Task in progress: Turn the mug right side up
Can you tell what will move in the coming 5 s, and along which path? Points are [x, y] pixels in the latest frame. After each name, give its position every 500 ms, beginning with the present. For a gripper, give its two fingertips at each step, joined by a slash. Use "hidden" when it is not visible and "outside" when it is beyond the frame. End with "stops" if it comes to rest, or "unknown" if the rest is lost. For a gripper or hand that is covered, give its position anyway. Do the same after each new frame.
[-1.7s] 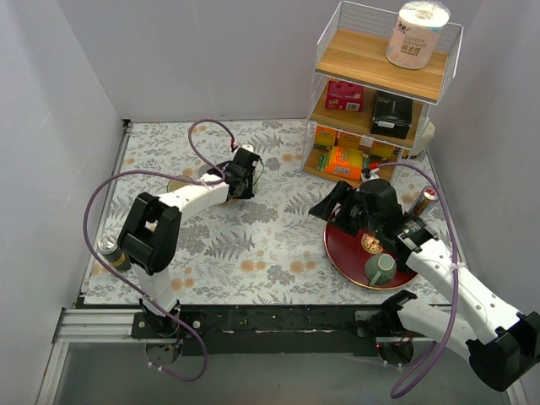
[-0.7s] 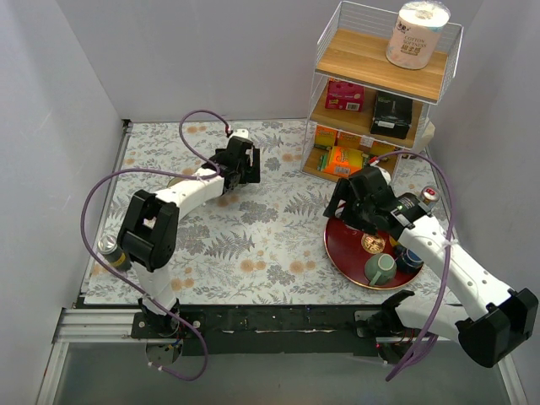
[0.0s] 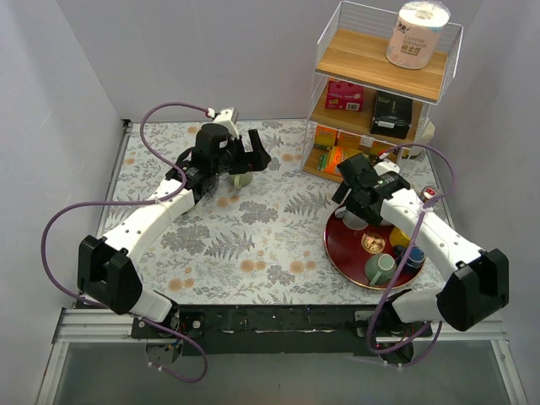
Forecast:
pale blue-grey mug: [354, 215] [354, 215] [354, 215] [353, 216] [342, 215] [328, 198] [317, 187] [316, 177] [321, 162] [312, 159] [294, 161]
robot's left gripper: [242, 160]/[269, 157] [248, 172]/[273, 168] [253, 176]/[278, 171] [256, 190]/[279, 184] [268, 198]/[287, 188] [285, 199]/[297, 178] [299, 203]/[311, 181] [305, 187]/[313, 173] [310, 168]/[311, 166] [311, 174]/[312, 171] [282, 177]/[284, 176]
robot's right gripper: [343, 203]/[368, 218] [353, 200]/[378, 216] [349, 197]/[372, 210] [352, 200]/[371, 210] [343, 200]/[362, 211] [334, 186]/[351, 196] [325, 175]/[341, 183] [326, 174]/[339, 180] [326, 173]/[338, 174] [326, 179]/[342, 183] [343, 179]/[364, 190]

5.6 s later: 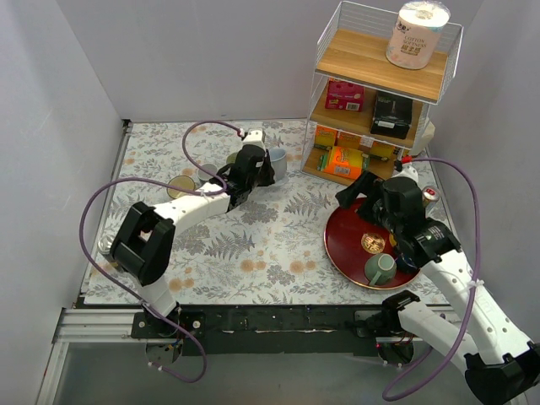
teal green mug: [381, 268] [381, 268] [381, 268] [381, 268] [381, 268] [380, 268] [380, 268] [380, 267] [359, 227] [337, 182] [326, 153]
robot's left gripper: [269, 171]/[272, 171] [265, 170]/[268, 171] [261, 172]/[273, 174] [256, 175]/[278, 176] [252, 170]/[279, 169] [252, 189]/[278, 187] [252, 193]/[277, 191] [252, 196]/[277, 194] [256, 200]/[280, 198] [289, 199]/[302, 197] [312, 183]/[312, 180]
robot's right gripper: [338, 194]/[362, 206] [335, 199]/[359, 211] [336, 206]/[360, 220] [346, 223]/[372, 239] [359, 243]/[386, 262] [367, 262]/[383, 274] [372, 268]/[382, 276] [373, 274]/[378, 278] [363, 257]/[363, 257] [332, 193]/[332, 193] [323, 169]/[323, 169]

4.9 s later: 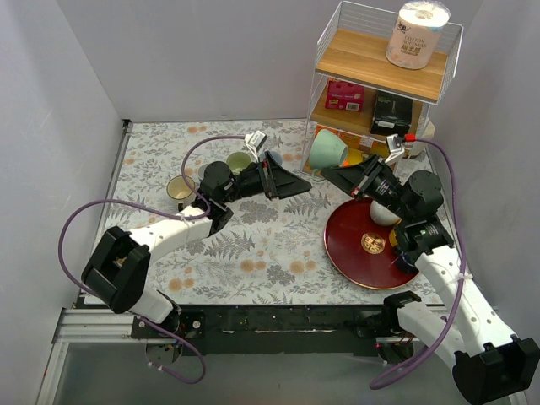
teal green mug: [327, 152] [323, 156] [325, 156] hidden hidden hidden hidden hidden [195, 224] stops
robot's left gripper: [310, 188]/[311, 184] [320, 182]/[319, 181] [321, 183]/[321, 183] [306, 182]/[308, 182] [237, 198]/[240, 197] [208, 232]/[211, 231] [203, 243]/[205, 241] [193, 249]/[208, 238] [189, 229]/[214, 209] [212, 207]/[240, 192] [230, 212]/[257, 205]
robot's right gripper: [323, 170]/[323, 170] [319, 175]/[319, 175] [320, 176]/[320, 176] [317, 186]/[327, 192] [320, 202]/[336, 214] [326, 211]/[346, 226] [328, 211]/[348, 226] [331, 214]/[353, 230] [348, 212]/[374, 228] [399, 211]/[425, 231] [401, 233]/[425, 256]

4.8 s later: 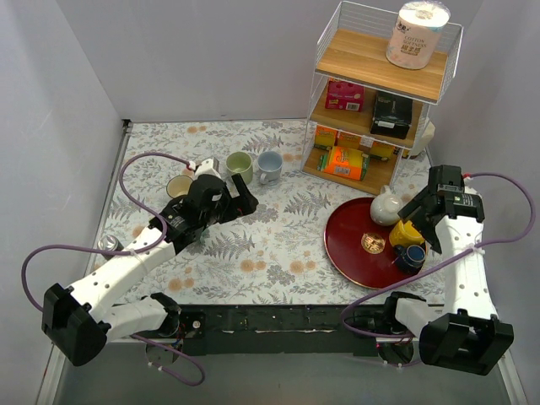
dark blue mug: [410, 258] [410, 258] [410, 258] [407, 258] [396, 249] [370, 232] [328, 195] [313, 190] [300, 186] [302, 183] [305, 179]
robot's left gripper: [229, 209]/[256, 200] [230, 214]/[258, 208] [227, 212]/[256, 206] [227, 209]/[255, 202] [228, 210]/[256, 203] [240, 206]/[266, 198] [263, 196]/[287, 185] [281, 197]/[301, 183] [286, 189]/[301, 175] [290, 190]/[298, 178] [293, 184]/[296, 179]
robot's right gripper: [407, 223]/[432, 246] [395, 247]/[416, 271] [407, 242]/[426, 266] [403, 249]/[418, 267] [393, 242]/[407, 260] [367, 224]/[381, 242] [328, 190]/[342, 202] [304, 186]/[319, 190] [301, 185]/[317, 187] [303, 184]/[320, 185] [303, 184]/[320, 183]

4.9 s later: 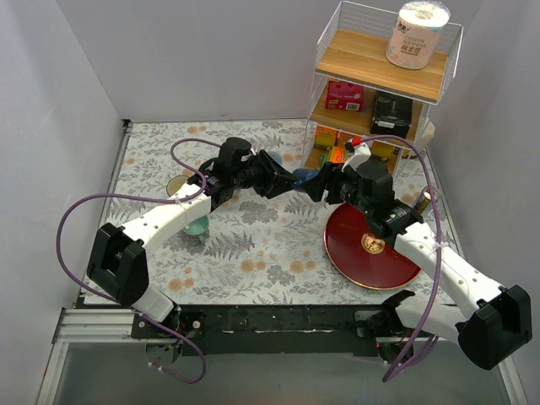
dark blue mug: [305, 180] [306, 177] [295, 186] [259, 197] [229, 205] hidden hidden hidden hidden hidden hidden
robot's left gripper: [293, 186]/[298, 180] [294, 181]/[296, 178] [281, 187]/[283, 185] [242, 194]/[245, 193] [216, 195]/[220, 195] [216, 202]/[219, 202] [219, 209]/[222, 208] [222, 221]/[233, 219] [214, 214]/[243, 207] [221, 204]/[250, 198] [225, 206]/[254, 201]
robot's right gripper: [303, 184]/[320, 182] [303, 188]/[320, 186] [306, 192]/[328, 189] [310, 195]/[334, 194] [310, 197]/[335, 198] [313, 199]/[337, 201] [315, 200]/[338, 203] [317, 201]/[341, 204] [342, 200]/[368, 208] [363, 195]/[391, 196] [370, 196]/[396, 194]

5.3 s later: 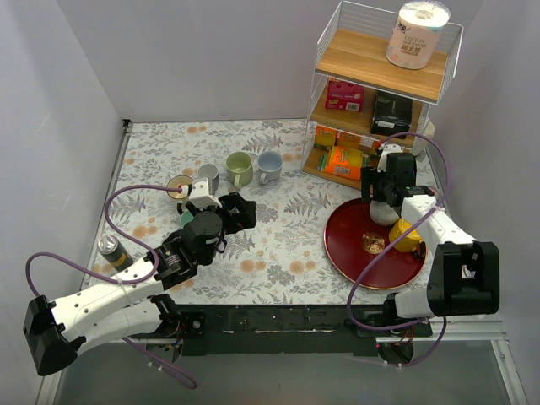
white speckled mug: [386, 208] [383, 212] [380, 218] [378, 223] [371, 224] [356, 224] [341, 224] [330, 218] [328, 213] [323, 218] [321, 219]
robot's left gripper: [225, 206]/[254, 201] [226, 207]/[255, 202] [227, 207]/[256, 203] [227, 208]/[256, 204] [227, 208]/[255, 204] [231, 209]/[260, 205] [266, 192]/[292, 194] [301, 198]/[316, 208] [307, 189]/[317, 196] [314, 192]/[317, 195] [315, 194]/[316, 194]
robot's right gripper: [365, 193]/[389, 191] [363, 192]/[386, 190] [364, 202]/[377, 199] [365, 207]/[378, 205] [369, 205]/[370, 205] [359, 200]/[361, 200] [340, 194]/[342, 193] [331, 190]/[331, 191] [329, 182]/[329, 183] [323, 187]/[323, 188] [320, 188]/[320, 189]

